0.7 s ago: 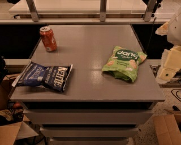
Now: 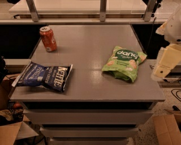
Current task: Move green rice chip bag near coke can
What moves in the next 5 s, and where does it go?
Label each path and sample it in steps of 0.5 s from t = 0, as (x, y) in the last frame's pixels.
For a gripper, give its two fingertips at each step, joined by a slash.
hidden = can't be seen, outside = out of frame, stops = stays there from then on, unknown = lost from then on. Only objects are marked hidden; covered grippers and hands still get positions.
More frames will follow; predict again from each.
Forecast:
green rice chip bag: (124, 64) (124, 64) (124, 64) (124, 64) (124, 64) (124, 64) (124, 63) (124, 62) (125, 62) (125, 58) (125, 49)
robot gripper: (154, 79)/(157, 32) (148, 74)/(157, 31) (142, 68)/(157, 30) (132, 62)/(155, 29) (119, 58)/(148, 36) (110, 59)/(144, 48) (111, 59)/(137, 54) (116, 60)/(129, 56) (118, 59)/(126, 57) (120, 55)/(126, 53) (125, 42)/(128, 41)

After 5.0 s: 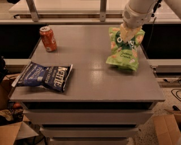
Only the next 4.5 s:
green rice chip bag: (125, 49) (125, 38) (124, 34) (118, 30) (106, 28) (91, 30) (79, 31) (72, 33) (68, 33) (67, 38)
robot gripper: (125, 42)/(128, 41) (125, 31)/(128, 30) (125, 27)/(128, 26) (118, 23)/(121, 23) (105, 22)/(108, 21) (90, 24)/(93, 23) (79, 25)/(81, 24) (71, 26)/(73, 25) (67, 26)/(69, 25) (63, 28)/(70, 25)

